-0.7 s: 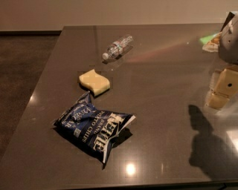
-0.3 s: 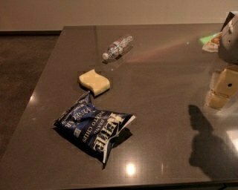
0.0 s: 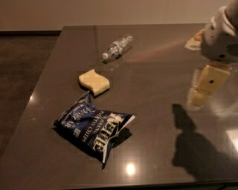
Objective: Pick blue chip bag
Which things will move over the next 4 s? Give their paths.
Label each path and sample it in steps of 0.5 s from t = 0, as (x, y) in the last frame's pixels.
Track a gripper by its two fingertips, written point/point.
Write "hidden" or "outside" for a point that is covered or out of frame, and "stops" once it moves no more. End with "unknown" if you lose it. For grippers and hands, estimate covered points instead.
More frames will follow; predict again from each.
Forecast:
blue chip bag: (93, 127) (93, 127) (93, 127) (93, 127) (93, 127) (94, 123) (102, 109) (110, 91) (117, 75)
robot gripper: (192, 108)/(187, 46) (154, 121)/(149, 59) (129, 138)/(124, 77) (115, 151)/(110, 94) (108, 151)/(105, 106) (108, 138)/(107, 124) (115, 119)/(114, 110) (124, 100)/(122, 91) (133, 83)/(131, 74)

